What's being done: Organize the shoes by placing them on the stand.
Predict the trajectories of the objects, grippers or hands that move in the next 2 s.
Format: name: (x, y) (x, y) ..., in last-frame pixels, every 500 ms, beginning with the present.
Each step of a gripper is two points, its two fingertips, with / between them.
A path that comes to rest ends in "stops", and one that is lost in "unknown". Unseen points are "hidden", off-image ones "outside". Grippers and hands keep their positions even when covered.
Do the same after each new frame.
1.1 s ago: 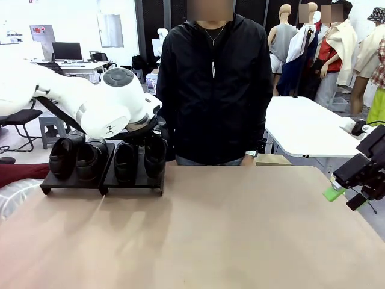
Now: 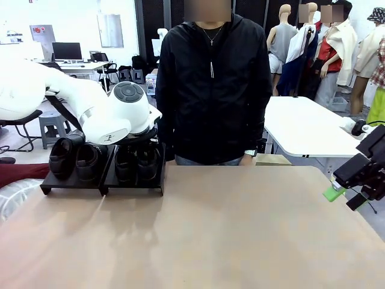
robot's left gripper: (145, 154)/(137, 154) (152, 146)/(132, 148) (169, 154)/(143, 158) (97, 190)/(86, 187) (5, 167)/(15, 170)

